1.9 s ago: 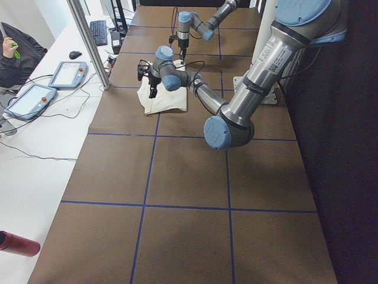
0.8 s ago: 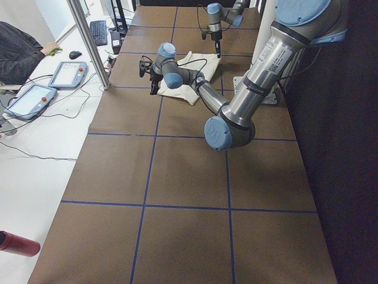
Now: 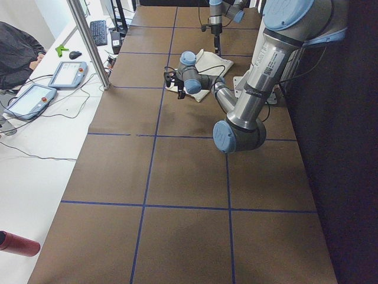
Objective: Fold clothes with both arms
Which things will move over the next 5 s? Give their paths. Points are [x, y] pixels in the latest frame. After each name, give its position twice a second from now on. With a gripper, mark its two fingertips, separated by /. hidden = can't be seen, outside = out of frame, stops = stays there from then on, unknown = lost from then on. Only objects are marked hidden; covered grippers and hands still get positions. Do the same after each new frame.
cream cloth garment: [199, 74] [199, 74] [199, 74] [199, 74] [198, 74] [198, 74] [192, 77] [185, 82] [179, 86] [176, 86] [176, 87]
robot's left gripper: [178, 99]/[174, 87] [198, 99]/[193, 89] [202, 101]/[196, 93] [202, 102]/[198, 95] [201, 101]/[199, 97] [198, 99]/[198, 98] [182, 99]/[182, 99] [159, 96]/[158, 96] [146, 93]/[146, 93] [143, 93]/[143, 93] [137, 99]/[136, 92]
robot's right gripper: [219, 54]/[219, 52] [202, 46]/[204, 45] [201, 46]/[203, 44] [201, 46]/[203, 44] [200, 46]/[203, 45] [200, 46]/[202, 45] [200, 46]/[202, 45] [200, 46]/[202, 45] [199, 47]/[202, 45] stops

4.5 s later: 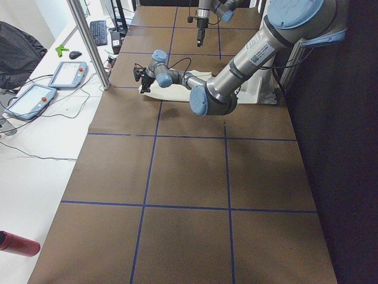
robot's left gripper: [143, 93]/[143, 93] [137, 99]/[135, 92] [145, 101]/[143, 89] [160, 92]/[158, 80] [171, 89]/[170, 76] [173, 90]/[171, 78] [174, 91]/[173, 78] [175, 91]/[174, 78] stops
robot's right gripper: [199, 47]/[201, 46] [197, 49]/[200, 47] [198, 55]/[200, 53] [203, 68]/[204, 61] [209, 77]/[208, 69] [208, 79]/[208, 70] [206, 78]/[206, 69] [205, 76]/[205, 67] [203, 73]/[203, 64] [201, 69]/[201, 60] [197, 66]/[197, 57]

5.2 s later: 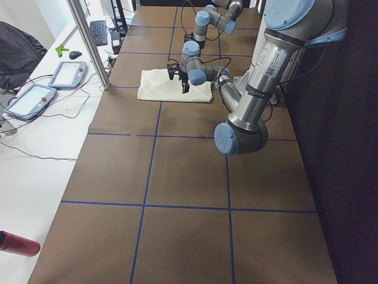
robot's left gripper: [184, 93]/[181, 81] [204, 98]/[198, 88] [211, 102]/[205, 93] [210, 104]/[205, 96] [210, 103]/[205, 97] [210, 103]/[205, 96] [209, 103]/[205, 97] [207, 100]/[207, 99] [208, 98]/[208, 97] [210, 94]/[210, 94] [210, 93]/[210, 93]
robot's right gripper: [197, 65]/[197, 57] [197, 64]/[197, 57] [197, 64]/[196, 57] [196, 64]/[196, 57] [196, 64]/[196, 57] [196, 64]/[196, 57] [196, 64]/[196, 57] [196, 64]/[196, 57] [197, 64]/[197, 57] [202, 70]/[205, 64] [205, 79]/[211, 73]

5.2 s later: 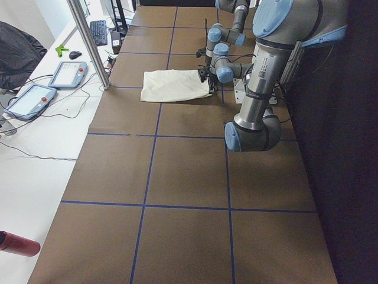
cream cloth garment: [177, 86] [177, 86] [177, 86] [177, 86] [177, 86] [178, 86] [180, 86] [183, 87] [186, 88] [182, 89] [178, 90]
robot's left gripper: [210, 93]/[210, 93] [211, 93]/[211, 93] [211, 94]/[211, 93] [211, 94]/[211, 94] [211, 94]/[211, 94] [211, 93]/[211, 92] [223, 89]/[223, 89] [227, 82]/[227, 82] [208, 74]/[207, 74] [179, 78]/[179, 78] [166, 85]/[166, 85]
robot's right gripper: [206, 80]/[212, 75] [207, 81]/[213, 75] [207, 81]/[213, 75] [208, 81]/[213, 76] [210, 78]/[210, 78] [210, 77]/[210, 76] [219, 72]/[219, 72] [216, 72]/[216, 72] [198, 68]/[198, 68] [177, 71]/[177, 71] [171, 75]/[171, 75]

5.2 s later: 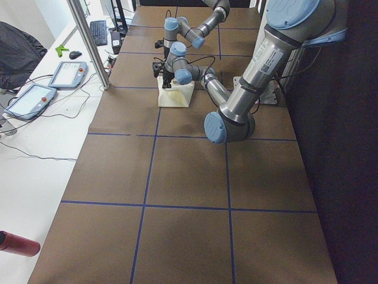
robot's left gripper: [164, 88]/[164, 87] [157, 98]/[156, 89] [160, 97]/[159, 84] [170, 97]/[168, 84] [181, 97]/[179, 83] [193, 96]/[191, 83] [203, 96]/[202, 83] [197, 94]/[196, 81] [182, 97]/[184, 84] [175, 99]/[177, 86] [175, 100]/[177, 87]
robot's right gripper: [167, 74]/[170, 72] [158, 64]/[166, 60] [157, 60]/[165, 56] [157, 58]/[164, 54] [156, 58]/[164, 54] [156, 58]/[163, 54] [156, 57]/[163, 54] [156, 58]/[164, 55] [165, 69]/[171, 64] [174, 78]/[179, 71] [172, 79]/[175, 71]

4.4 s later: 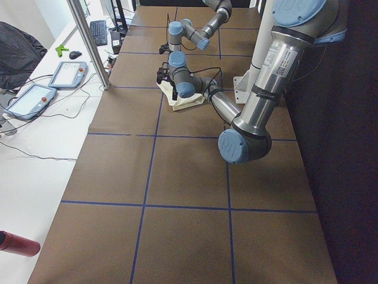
robot's left gripper: [175, 99]/[178, 86] [175, 100]/[177, 87] [175, 100]/[177, 87] [171, 100]/[174, 87] [148, 117]/[154, 103] [115, 163]/[128, 149] [106, 209]/[124, 191] [119, 220]/[135, 201] [133, 220]/[146, 200] [153, 201]/[160, 180] [159, 208]/[164, 186]
robot's right gripper: [173, 77]/[178, 71] [173, 79]/[177, 71] [164, 78]/[168, 70] [156, 72]/[160, 64] [152, 51]/[154, 44] [161, 21]/[161, 15] [175, 3]/outside [180, 3]/outside [183, 4]/outside stops

